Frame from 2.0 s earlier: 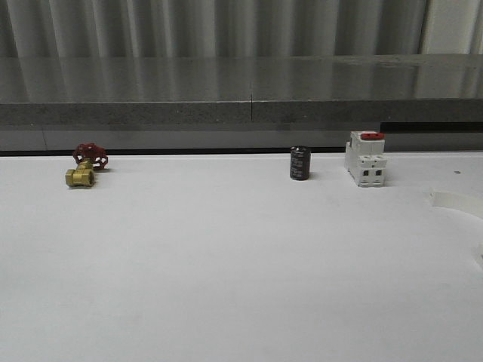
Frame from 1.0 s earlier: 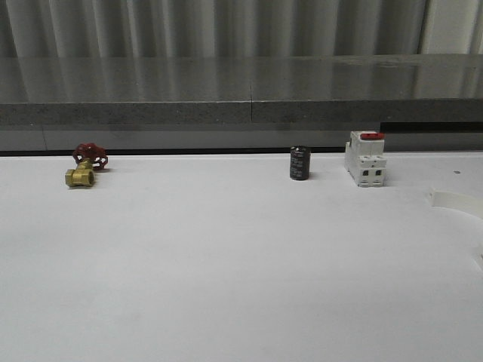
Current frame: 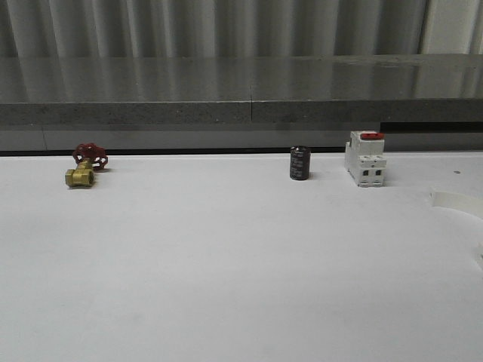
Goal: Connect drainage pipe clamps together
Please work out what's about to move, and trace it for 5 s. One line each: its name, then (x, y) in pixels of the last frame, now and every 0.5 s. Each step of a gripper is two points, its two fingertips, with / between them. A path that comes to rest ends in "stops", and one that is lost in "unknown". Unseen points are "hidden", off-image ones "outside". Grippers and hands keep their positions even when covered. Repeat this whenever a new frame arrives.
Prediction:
white half-ring pipe clamp: hidden hidden hidden hidden hidden hidden hidden (1, 127) (106, 156) (180, 216) (187, 223)
robot's left gripper: outside outside outside outside outside outside outside outside (76, 169)/(89, 167) (152, 230)/(164, 228) (160, 236)/(172, 234)

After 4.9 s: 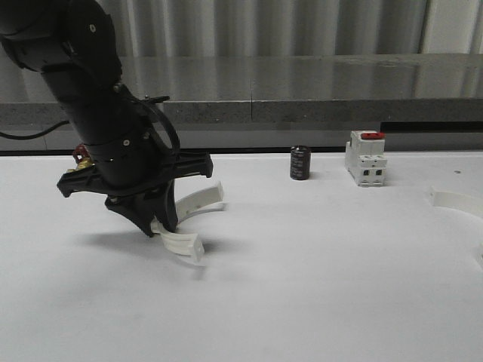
white half-ring pipe clamp: (186, 221) (187, 232) stops
robot's left gripper: (160, 236)/(172, 234) (156, 236)/(176, 234) (146, 231)/(196, 223) (74, 126)/(129, 120) outside outside outside outside outside stops

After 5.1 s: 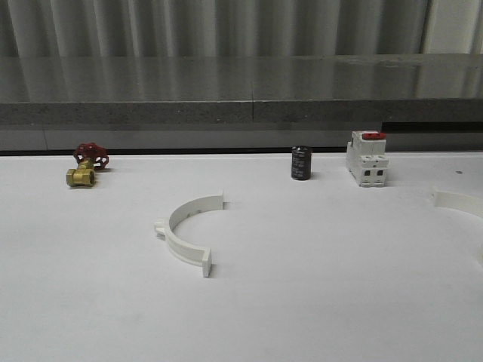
white half-ring pipe clamp: (477, 225) (477, 225) (477, 225) (477, 225) (471, 221) (443, 207) (349, 201) (298, 203) (275, 209) (254, 215) (249, 223)
robot's right gripper: outside outside outside outside outside (472, 211)/outside (349, 204)/(367, 207) (303, 209)/(320, 212) (269, 214)/(286, 216) (271, 216)/(288, 218) (268, 229)/(285, 231)

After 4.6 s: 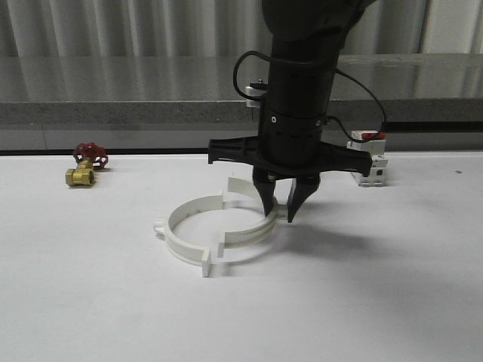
white half-ring pipe clamp: (253, 216) (248, 225) (244, 231) stops
robot's right gripper: (270, 217)/(287, 219) (267, 231)/(284, 233) (261, 233)/(278, 235) (260, 233)/(277, 236) (250, 231)/(281, 236) (249, 220)/(282, 223) (246, 139)/(297, 141) (366, 67)/(425, 64) outside outside outside

